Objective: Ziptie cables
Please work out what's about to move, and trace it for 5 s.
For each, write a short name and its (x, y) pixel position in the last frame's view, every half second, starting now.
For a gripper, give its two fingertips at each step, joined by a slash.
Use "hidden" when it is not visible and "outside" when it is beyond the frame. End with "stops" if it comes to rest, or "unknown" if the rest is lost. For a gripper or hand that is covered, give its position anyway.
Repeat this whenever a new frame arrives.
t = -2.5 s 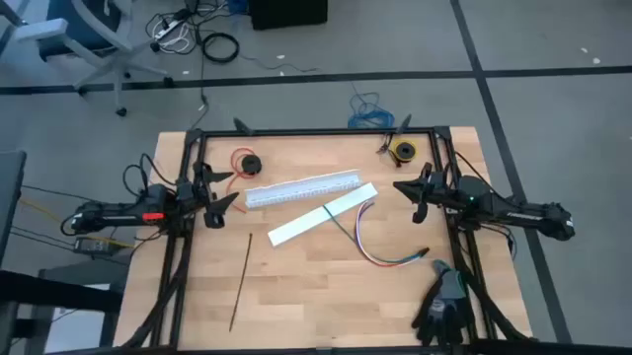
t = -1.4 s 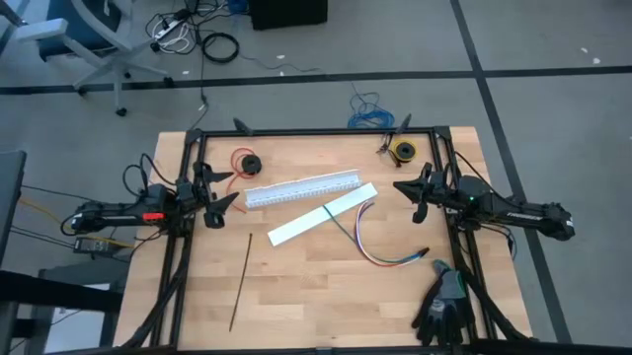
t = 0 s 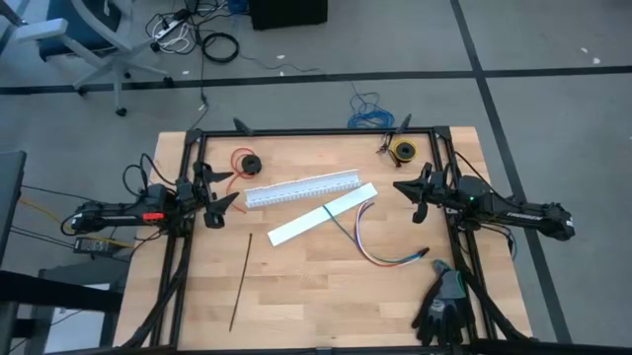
robot's left gripper: (234, 174)/(239, 194) (234, 174)/(239, 194) (233, 173)/(238, 193) (243, 182)/(247, 201) (248, 190)/(252, 206) (250, 194)/(259, 206) (249, 211)/(261, 218) (249, 230)/(262, 238) (248, 237)/(260, 243) (246, 236)/(258, 241) (248, 236)/(253, 239)

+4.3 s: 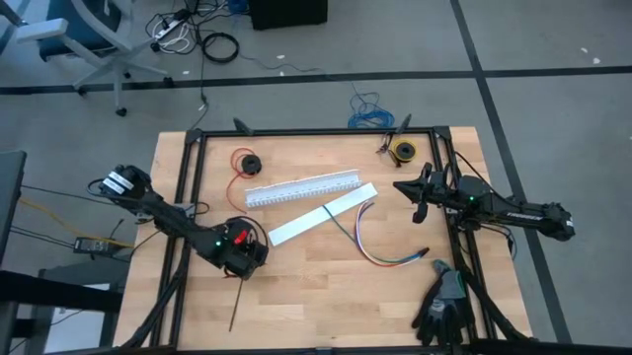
black zip tie: (241, 282) (241, 282) (236, 281) (232, 279) (238, 276) (254, 269) (269, 251) (272, 232) (277, 228) (284, 229) (289, 229)
robot's left gripper: (246, 236)/(258, 242) (247, 236)/(254, 240) (250, 237)/(252, 238) (251, 237)/(252, 237) (261, 233)/(261, 233) (276, 226)/(276, 226) (291, 209)/(291, 209) (297, 193)/(297, 193) (299, 197)/(299, 197) (305, 195)/(305, 195) (318, 194)/(318, 194)
robot's right gripper: (394, 183)/(394, 183) (394, 183)/(394, 183) (394, 183)/(394, 183) (394, 183)/(394, 183) (394, 183)/(394, 183) (394, 183)/(394, 183) (394, 183)/(394, 183) (394, 183)/(394, 183) (395, 181)/(395, 181) (384, 194)/(384, 194) (360, 200)/(360, 200)

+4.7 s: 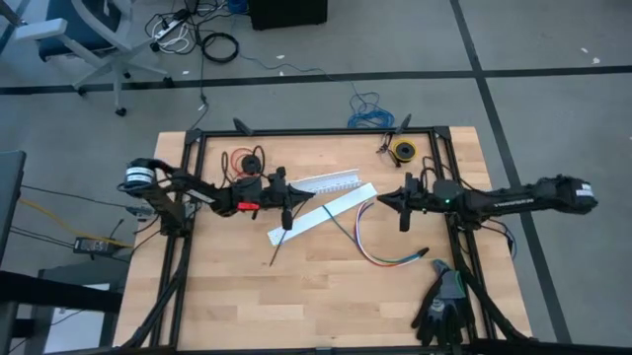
black zip tie: (286, 229) (290, 228) (295, 228) (293, 224) (292, 221) (290, 219) (290, 219) (290, 218) stops
robot's left gripper: (314, 194)/(314, 194) (318, 192)/(318, 192) (318, 193)/(318, 193) (318, 192)/(318, 192) (318, 190)/(318, 190) (318, 190)/(318, 190) (318, 189)/(318, 189) (318, 189)/(318, 189) (321, 187)/(321, 187) stops
robot's right gripper: (376, 198)/(376, 198) (346, 199)/(346, 199) (317, 203)/(317, 201) (309, 199)/(310, 195) (309, 205)/(309, 201) (309, 198)/(310, 195) stops

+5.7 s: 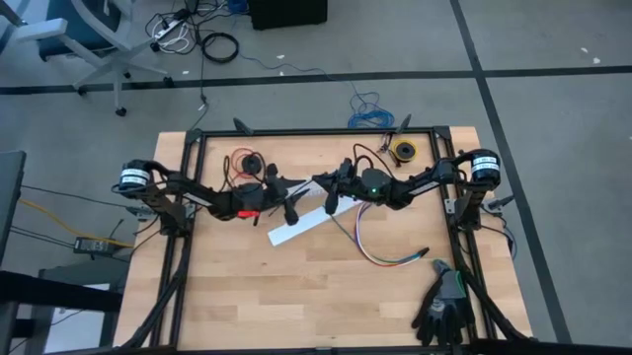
robot's left gripper: (305, 180)/(309, 188) (301, 169)/(306, 176) (299, 170)/(304, 176) (304, 170)/(308, 174) (304, 172)/(307, 174) (305, 173)/(306, 174) (305, 173)/(307, 175) (306, 174)/(307, 176) (307, 174)/(307, 175) (307, 179)/(307, 179) (309, 185)/(309, 185)

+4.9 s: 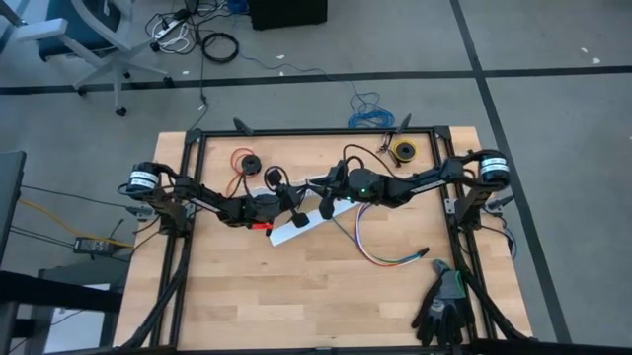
black zip tie: (293, 204) (306, 212) (312, 222) (311, 223) (309, 225) (308, 226) (310, 222) (317, 214) (326, 207) (334, 200) (325, 190)
robot's left gripper: (309, 185)/(309, 185) (315, 196)/(315, 196) (309, 202)/(309, 202) (311, 187)/(311, 187) (309, 198)/(309, 198) (305, 209)/(305, 209) (309, 204)/(309, 204) (311, 202)/(311, 202) (317, 189)/(317, 193) (316, 181)/(317, 194) (314, 174)/(319, 185)
robot's right gripper: (308, 185)/(310, 181) (321, 186)/(323, 181) (320, 194)/(321, 190) (315, 201)/(316, 197) (314, 199)/(316, 195) (307, 203)/(307, 198) (304, 204)/(303, 199) (303, 197)/(303, 195) (304, 190)/(304, 190) (314, 176)/(314, 176) (315, 165)/(315, 165)

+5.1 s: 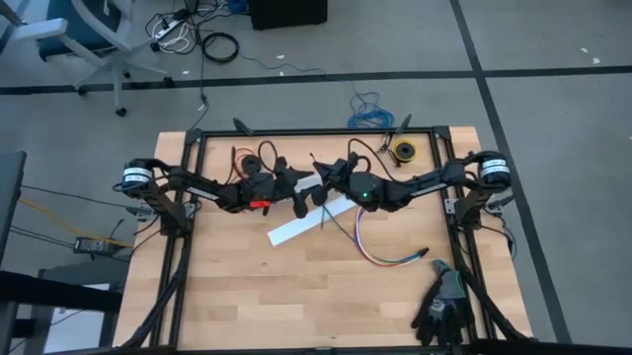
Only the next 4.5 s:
black zip tie: (323, 187) (321, 177) (320, 178) (320, 178) (319, 180) (320, 183) (317, 183) (313, 180) (311, 178) (303, 177)
robot's left gripper: (314, 172)/(320, 184) (319, 171)/(325, 180) (317, 166)/(324, 174) (316, 166)/(323, 173) (319, 169)/(320, 171) (321, 174)/(321, 174) (317, 183)/(317, 183) (314, 176)/(314, 176) (315, 171)/(315, 171) (298, 171)/(298, 171)
robot's right gripper: (313, 163)/(313, 163) (314, 154)/(314, 154) (315, 154)/(315, 154) (315, 155)/(315, 155) (314, 157)/(314, 157) (314, 159)/(314, 159) (322, 170)/(325, 166) (333, 178)/(336, 173) (335, 189)/(338, 184) (337, 195)/(339, 191)

